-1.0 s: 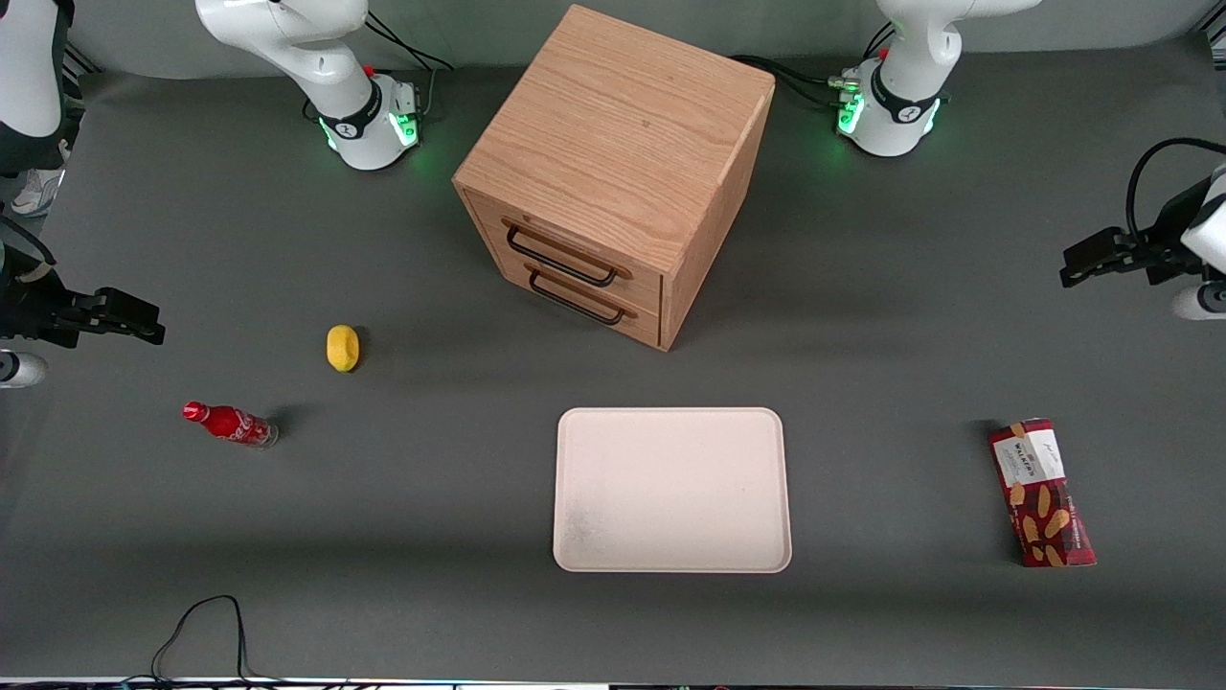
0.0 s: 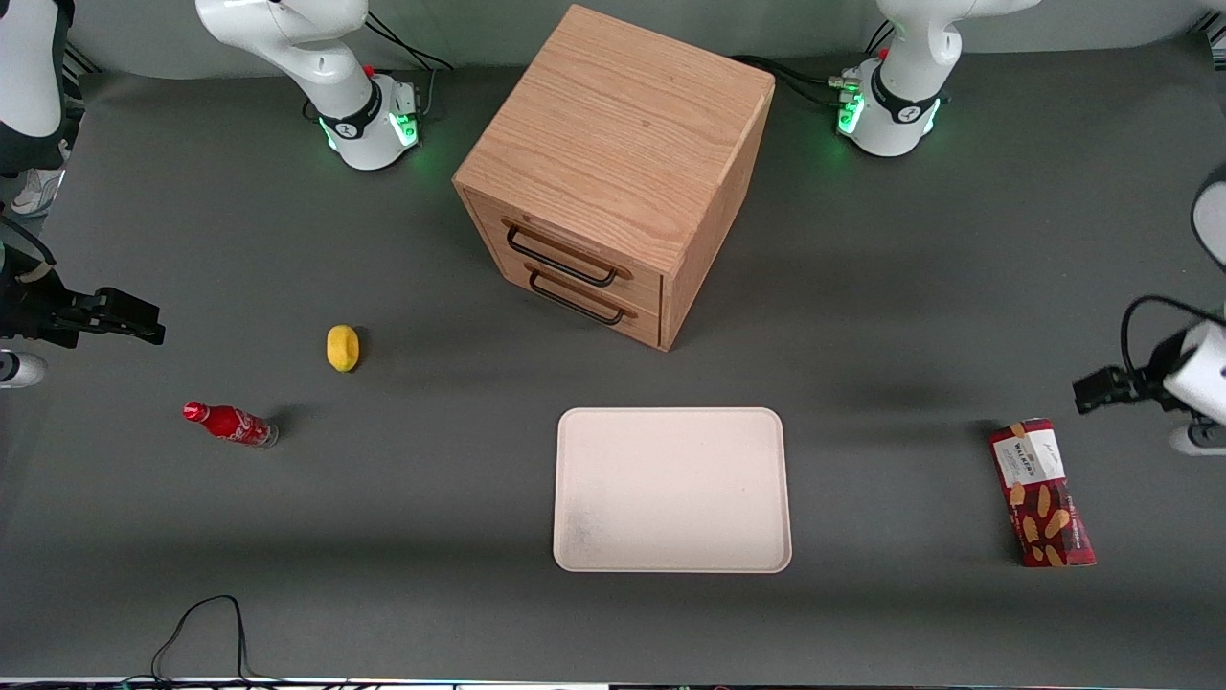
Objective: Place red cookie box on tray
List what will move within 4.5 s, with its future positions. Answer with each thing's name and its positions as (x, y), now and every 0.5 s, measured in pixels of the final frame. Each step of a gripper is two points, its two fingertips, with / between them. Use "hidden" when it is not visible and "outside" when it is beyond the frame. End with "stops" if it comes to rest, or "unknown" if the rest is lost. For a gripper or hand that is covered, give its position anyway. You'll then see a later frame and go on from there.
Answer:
red cookie box: (1042, 493) (1042, 493) (1042, 493) (1037, 493) (984, 473) (861, 476) (780, 483) (768, 487) stops
right gripper: (1079, 406)/(1075, 385) (1049, 451)/(1046, 435) (1026, 486)/(1024, 474) (1036, 488)/(1034, 477) (983, 464)/(981, 451) (848, 465)/(847, 452) (759, 469)/(759, 457) (752, 471)/(752, 459) (848, 456)/(848, 441) (906, 447)/(906, 429)

